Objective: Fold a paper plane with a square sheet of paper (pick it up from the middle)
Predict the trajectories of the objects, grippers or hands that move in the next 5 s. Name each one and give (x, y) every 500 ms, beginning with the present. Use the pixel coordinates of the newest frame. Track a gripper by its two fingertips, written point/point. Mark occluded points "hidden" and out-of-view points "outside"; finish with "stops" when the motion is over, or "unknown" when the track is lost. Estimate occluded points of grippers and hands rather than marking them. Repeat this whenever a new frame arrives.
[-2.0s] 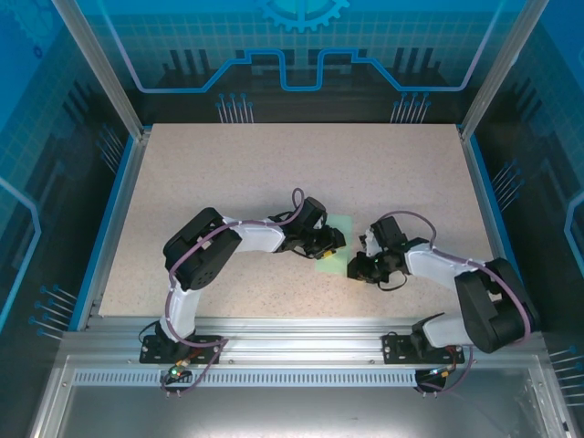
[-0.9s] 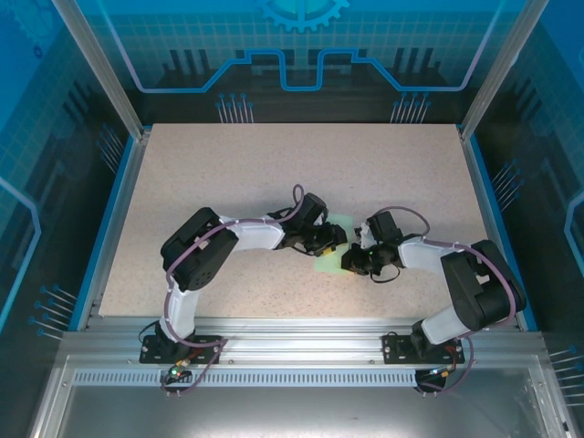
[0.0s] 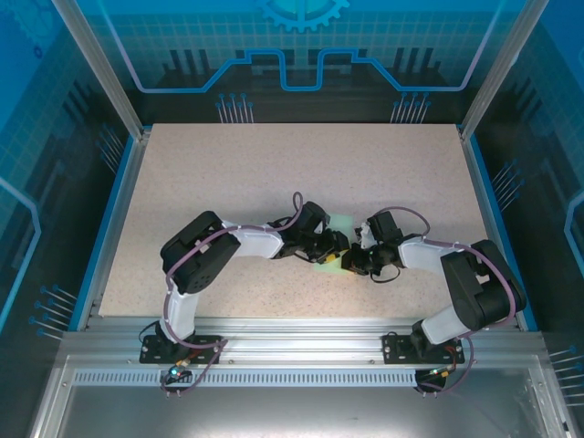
robot's left gripper: (338, 256)/(348, 250) (336, 256)/(346, 250) (331, 250)/(341, 246) (323, 242)/(333, 238) (306, 228)/(317, 223) (330, 242)/(339, 239) (327, 247)/(336, 244) stops
robot's right gripper: (342, 267)/(343, 268) (342, 267)/(343, 268) (342, 267)/(343, 267) (341, 266)/(342, 266) (341, 266)/(342, 266) (341, 266)/(342, 266) (335, 263)/(338, 264) (330, 260)/(332, 261) (331, 259)/(333, 260) (342, 269)/(344, 271) (338, 251)/(340, 253)

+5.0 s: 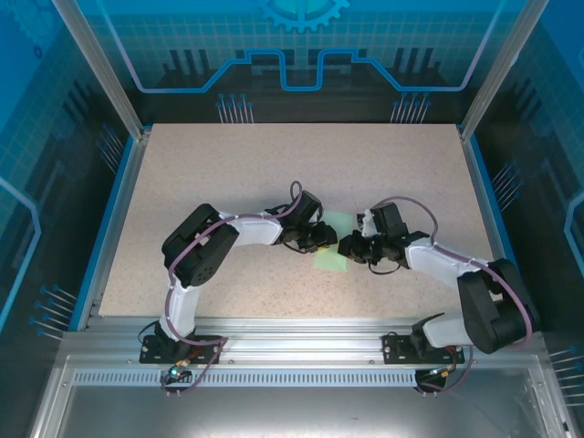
light green paper: (334, 242) (333, 240) (332, 238) (333, 239) (335, 240) (334, 240) (334, 239) (335, 237) (344, 224) (354, 211) (345, 220)
robot's left gripper: (327, 246)/(334, 243) (324, 243)/(331, 240) (327, 244)/(334, 241) (328, 245)/(335, 242) (327, 245)/(336, 242) (326, 246)/(335, 242) (326, 246)/(335, 242) (326, 245)/(336, 241) (326, 243)/(336, 239) (298, 227)/(309, 222) (251, 233)/(264, 224)
robot's right gripper: (337, 251)/(340, 252) (330, 248)/(333, 249) (333, 256)/(336, 257) (353, 267)/(358, 270) (347, 252)/(356, 256) (342, 250)/(350, 255) (342, 250)/(349, 254) (340, 246)/(346, 249) (341, 249)/(343, 250) (353, 230)/(353, 230) (350, 240)/(351, 239)

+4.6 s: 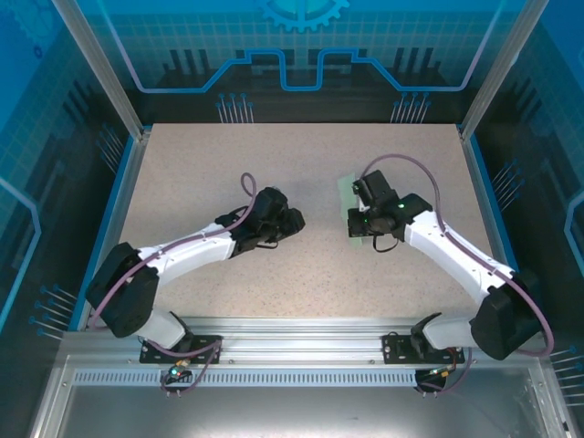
light green paper: (356, 209) (342, 222) (328, 236) (314, 249) (316, 247) (318, 245) (320, 244) (322, 244) stops
robot's left gripper: (288, 227)/(300, 221) (243, 233)/(256, 223) (229, 238)/(245, 226) (292, 248)/(302, 244) (295, 258)/(308, 252) (299, 257)/(307, 253) (307, 250)/(310, 249) (308, 249)/(314, 249) (306, 253)/(316, 249) (308, 253)/(317, 248) (312, 252)/(314, 252)
robot's right gripper: (357, 225)/(357, 225) (337, 246)/(339, 245) (293, 262)/(309, 256) (331, 246)/(340, 248) (329, 253)/(338, 255) (329, 255)/(337, 257) (338, 254)/(346, 257) (347, 249)/(355, 252) stops

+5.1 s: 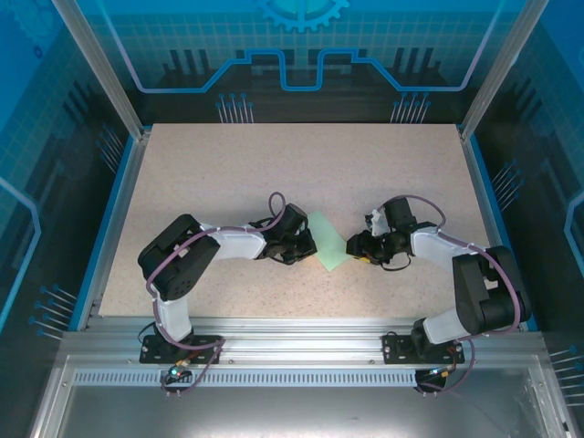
robot's left gripper: (313, 252)/(313, 252) (312, 251)/(313, 251) (314, 251)/(315, 251) (309, 243)/(317, 243) (315, 249)/(319, 249) (313, 250)/(315, 250) (312, 251)/(315, 250) (312, 250)/(316, 250) (314, 254)/(330, 258) (325, 267)/(343, 282) (322, 264)/(341, 279)
robot's right gripper: (346, 252)/(354, 256) (345, 252)/(355, 257) (341, 251)/(352, 256) (340, 251)/(352, 256) (340, 251)/(353, 256) (338, 252)/(351, 257) (336, 252)/(347, 257) (334, 246)/(342, 250) (335, 247)/(337, 248) stops

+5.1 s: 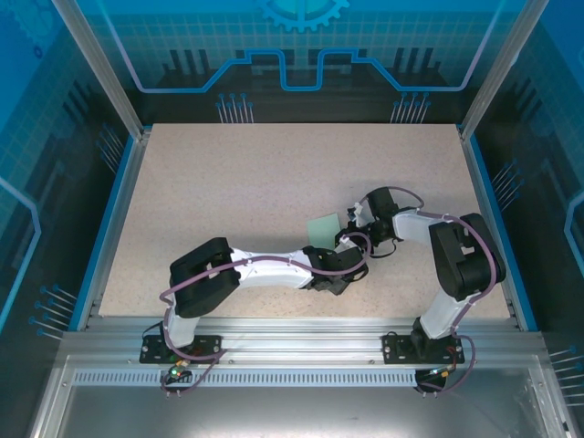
robot's left gripper: (322, 263)/(340, 277) (329, 265)/(333, 268) (325, 263)/(326, 263) (327, 265)/(327, 265) (328, 267)/(328, 267) (328, 265)/(329, 265) (324, 261)/(325, 261) (322, 261)/(322, 261) stops
robot's right gripper: (333, 248)/(336, 249) (333, 248)/(336, 249) (335, 246)/(340, 248) (329, 226)/(334, 227) (319, 233)/(324, 234) stops

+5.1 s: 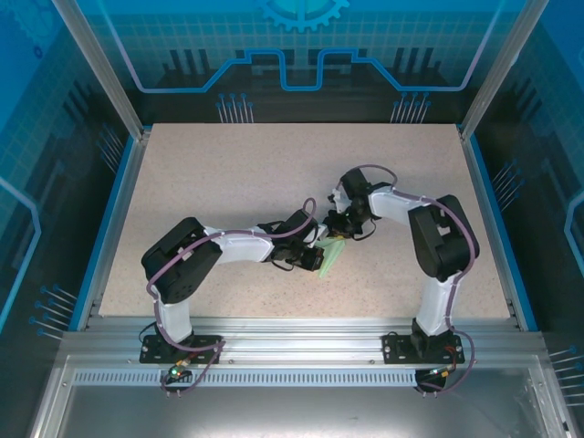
robot's left gripper: (319, 263)/(319, 263) (320, 262)/(320, 263) (320, 262)/(320, 262) (320, 262)/(320, 262) (320, 262)/(321, 262) (321, 261)/(321, 261) (321, 261)/(321, 261) (319, 256)/(326, 259) (321, 245)/(328, 247) (329, 264)/(335, 266) (328, 265)/(333, 266)
robot's right gripper: (324, 236)/(330, 237) (331, 242)/(335, 243) (327, 250)/(331, 251) (328, 250)/(331, 251) (335, 244)/(338, 246) (338, 236)/(342, 237) (330, 245)/(333, 246) stops

